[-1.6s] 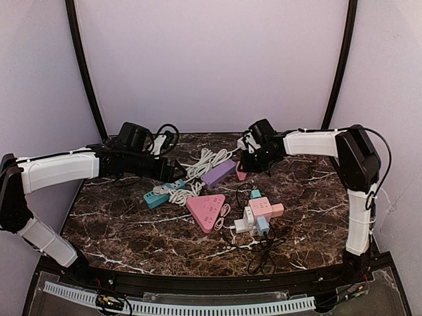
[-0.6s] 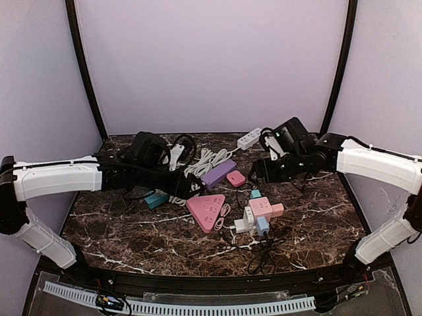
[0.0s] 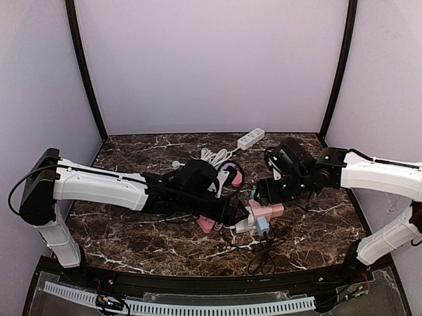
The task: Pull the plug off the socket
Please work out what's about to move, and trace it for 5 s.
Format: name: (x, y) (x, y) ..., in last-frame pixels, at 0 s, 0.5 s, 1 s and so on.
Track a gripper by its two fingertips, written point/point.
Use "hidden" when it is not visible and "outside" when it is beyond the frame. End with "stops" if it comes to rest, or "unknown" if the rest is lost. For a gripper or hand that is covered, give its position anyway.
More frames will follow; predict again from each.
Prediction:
pink and white cube socket: (260, 213) (260, 214) (260, 214) (259, 215) (258, 216) (258, 216) (257, 217) (255, 218) (247, 218) (242, 218) (242, 218)
white flat square plug: (249, 217) (248, 217) (247, 217) (243, 216) (241, 216) (241, 217) (241, 216) (239, 215) (231, 215) (227, 215) (226, 215)
blue adapter with black cable: (262, 226) (261, 226) (260, 226) (256, 226) (254, 226) (254, 226) (252, 226) (246, 226) (239, 226) (233, 226) (233, 227)
white USB charger: (241, 226) (240, 226) (240, 226) (239, 224) (238, 223) (238, 223) (238, 223) (237, 220) (230, 221) (225, 222) (225, 223)
salmon pink charger: (277, 210) (277, 211) (277, 213) (276, 216) (275, 218) (275, 218) (274, 219) (271, 222) (263, 221) (259, 220) (258, 221)
robot's left gripper: (228, 208)/(247, 214) (236, 208)/(256, 214) (232, 212)/(252, 218) (223, 203)/(240, 210) (231, 201)/(249, 211) (236, 208)/(250, 217) (237, 209)/(245, 214) (239, 210)/(242, 212) (232, 208)/(235, 209) (223, 208)/(226, 209) (223, 209)/(226, 210)
robot's right gripper: (255, 198)/(276, 195) (253, 203)/(274, 200) (253, 203)/(274, 201) (254, 203)/(275, 200) (255, 202)/(276, 200) (255, 202)/(276, 200) (255, 201)/(276, 200) (256, 200)/(277, 198) (249, 202)/(272, 201) (239, 209)/(263, 206) (234, 214)/(258, 208)

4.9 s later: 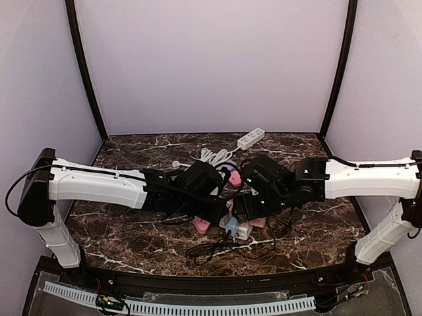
blue adapter with black cable: (232, 226) (240, 227) (247, 228) (249, 228) (250, 228) (251, 228) (251, 227) (254, 227) stops
white USB charger: (225, 222) (226, 227) (227, 233) (228, 233) (229, 233) (230, 233) (231, 233) stops
robot's left gripper: (223, 209)/(226, 210) (223, 211)/(225, 212) (224, 214)/(227, 215) (225, 213)/(228, 214) (226, 213)/(228, 214) (226, 213)/(228, 214) (226, 213)/(229, 214) (227, 214)/(229, 215) (229, 210)/(240, 216) (223, 210)/(236, 217) (226, 218)/(232, 222)
robot's right gripper: (233, 213)/(257, 208) (242, 216)/(267, 208) (257, 212)/(282, 204) (249, 209)/(273, 206) (239, 214)/(261, 210) (237, 214)/(260, 210) (238, 211)/(257, 207) (243, 211)/(260, 207) stops

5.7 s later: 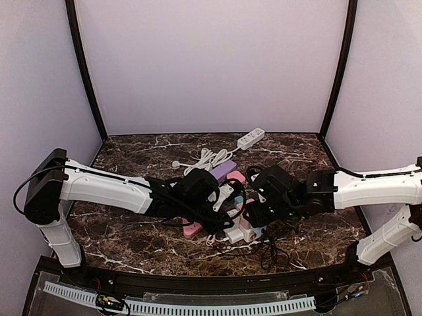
pink and white cube socket: (251, 219) (252, 219) (250, 219) (250, 220) (252, 220) (258, 218) (264, 217) (263, 217) (260, 218) (257, 218) (256, 218)
white flat square plug: (233, 219) (234, 220) (233, 219) (232, 221) (232, 223) (225, 219) (221, 216) (221, 212) (222, 207) (222, 203) (219, 203)
blue adapter with black cable: (259, 229) (260, 230) (258, 229) (259, 230) (261, 231) (268, 229) (272, 228) (272, 228) (269, 229) (267, 230) (266, 230)
white USB charger: (235, 236) (236, 237) (235, 235) (235, 237) (236, 240) (245, 235) (250, 233) (249, 234) (245, 234) (243, 235) (242, 235)
teal charger: (240, 201) (241, 202) (240, 201) (239, 202) (238, 205) (251, 201) (258, 200) (256, 200) (252, 200) (249, 201) (249, 201)
robot's left gripper: (229, 222)/(231, 224) (230, 223)/(232, 225) (228, 221)/(231, 223) (229, 223)/(231, 225) (228, 225)/(230, 227) (222, 220)/(224, 222) (219, 218)/(222, 220) (218, 188)/(221, 190) (224, 197)/(227, 198) (220, 198)/(229, 202) (209, 187)/(227, 195)
robot's right gripper: (245, 215)/(261, 208) (247, 216)/(262, 210) (245, 213)/(262, 209) (247, 216)/(262, 210) (247, 218)/(261, 211) (256, 215)/(272, 209) (259, 213)/(276, 208) (259, 214)/(276, 208) (255, 215)/(271, 209) stops

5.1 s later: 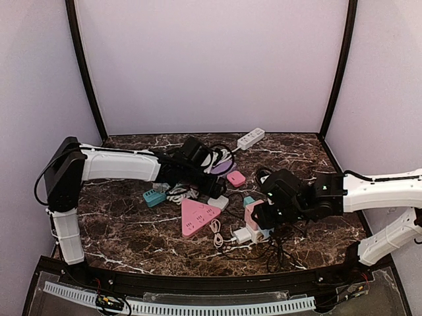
pink and white cube socket: (256, 218) (246, 216) (238, 214) (239, 214) stops
white flat square plug: (218, 203) (211, 200) (207, 199) hidden hidden hidden hidden hidden hidden hidden hidden
blue adapter with black cable: (266, 230) (257, 228) (249, 227) (249, 226) (249, 225) stops
white USB charger: (242, 235) (232, 232) (225, 231) (225, 231) (225, 231) (225, 231) (225, 231) stops
teal charger: (249, 201) (238, 199) (230, 197) (231, 197) (230, 197) (230, 197) (231, 197) (233, 197) stops
robot's left gripper: (207, 183)/(225, 191) (189, 175)/(209, 182) (199, 188)/(218, 194) (221, 200)/(242, 210) (224, 201)/(245, 213) (226, 205)/(244, 217) (228, 206)/(242, 217) (229, 204)/(242, 216) (232, 204)/(245, 218) (234, 205)/(245, 215) (234, 204)/(244, 214)
robot's right gripper: (253, 216)/(269, 210) (240, 212)/(255, 206) (233, 211)/(256, 202) (245, 227)/(264, 218) (244, 228)/(261, 220) (244, 227)/(259, 221) (245, 226)/(254, 222) (246, 225)/(252, 222) stops

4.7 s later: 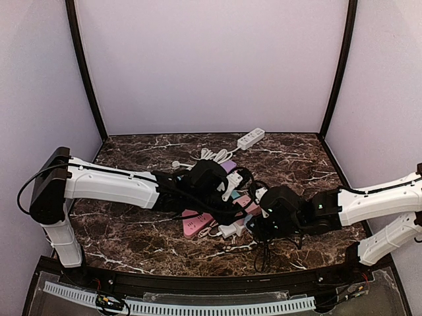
blue adapter with black cable: (251, 223) (253, 224) (252, 224) (252, 223) (252, 223) (252, 223) (252, 223) (252, 223) (250, 226) (252, 225) (268, 207)
salmon pink charger: (256, 210) (258, 211) (258, 211) (256, 210) (256, 210) (258, 211) (257, 210) (256, 209) (253, 207) (251, 206) (250, 203)
robot's right gripper: (248, 225)/(254, 222) (251, 227)/(256, 224) (251, 226)/(257, 223) (249, 224)/(256, 221) (249, 226)/(255, 222) (250, 228)/(256, 224) (249, 226)/(256, 223) (250, 224)/(256, 222) (250, 226)/(256, 223) (247, 232)/(252, 228) (260, 221)/(266, 217)

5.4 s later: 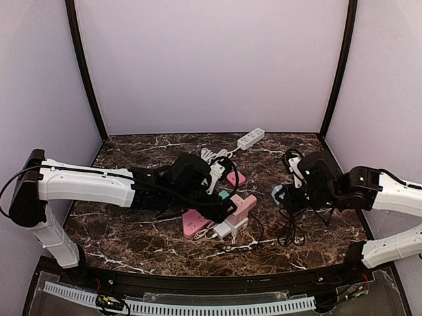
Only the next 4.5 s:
blue adapter with black cable: (279, 194) (271, 181) (262, 173) (254, 175) (252, 177) stops
robot's left gripper: (215, 194)/(236, 209) (196, 185)/(218, 194) (186, 195)/(208, 201) (187, 198)/(208, 203) (191, 199)/(212, 200) (204, 211)/(223, 210) (215, 213)/(233, 210) (221, 210)/(239, 206) (222, 212)/(240, 208) (223, 204)/(242, 201)
robot's right gripper: (277, 196)/(283, 194) (274, 174)/(280, 173) (258, 175)/(263, 173) (250, 178)/(259, 175) (248, 171)/(264, 167) (256, 174)/(270, 172) (250, 202)/(259, 201) (242, 206)/(249, 205) (237, 213)/(244, 211) (239, 213)/(249, 211)

